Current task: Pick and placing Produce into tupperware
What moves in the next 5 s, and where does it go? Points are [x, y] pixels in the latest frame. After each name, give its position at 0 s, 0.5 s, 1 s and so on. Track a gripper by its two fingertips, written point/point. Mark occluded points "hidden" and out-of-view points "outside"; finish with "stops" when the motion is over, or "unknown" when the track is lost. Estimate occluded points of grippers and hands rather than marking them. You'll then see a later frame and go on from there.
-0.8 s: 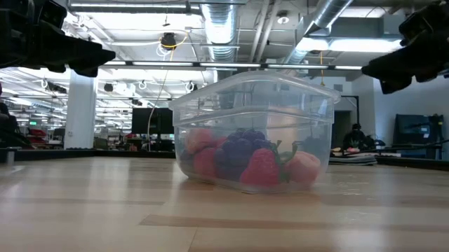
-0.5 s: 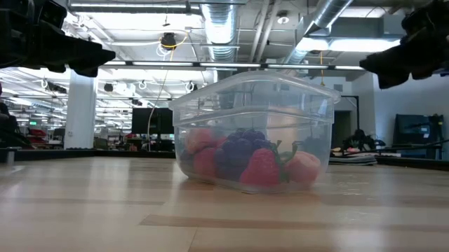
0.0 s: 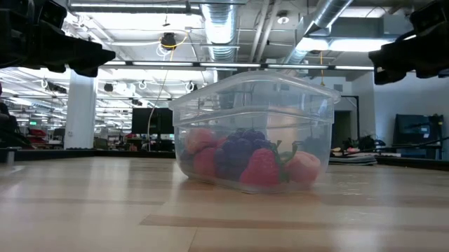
robot's right gripper: [383, 54]/[370, 59] [370, 60]/[360, 64] [359, 73]/[351, 77] [363, 56]/[355, 60] [371, 54]/[361, 58] stops

